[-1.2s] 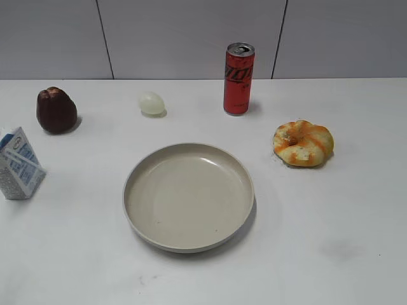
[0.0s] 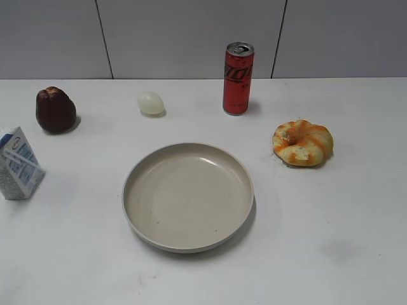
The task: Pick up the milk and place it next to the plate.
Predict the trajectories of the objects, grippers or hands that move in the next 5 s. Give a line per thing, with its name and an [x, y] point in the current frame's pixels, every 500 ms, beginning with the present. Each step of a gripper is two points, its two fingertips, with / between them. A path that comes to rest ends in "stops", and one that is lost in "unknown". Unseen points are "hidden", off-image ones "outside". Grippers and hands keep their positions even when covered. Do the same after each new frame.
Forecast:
blue and white milk carton: [19, 165] [19, 165] [19, 165] [19, 165] [18, 165] [57, 88] [108, 93] [159, 110] [185, 119] stops
robot's left gripper: outside outside outside/[12, 135] outside/[26, 155] [5, 158]/[22, 159] [51, 72]/[65, 79] [168, 85]/[172, 96] [190, 108]/[191, 120] [188, 96]/[191, 119] [42, 23]/[67, 38] outside

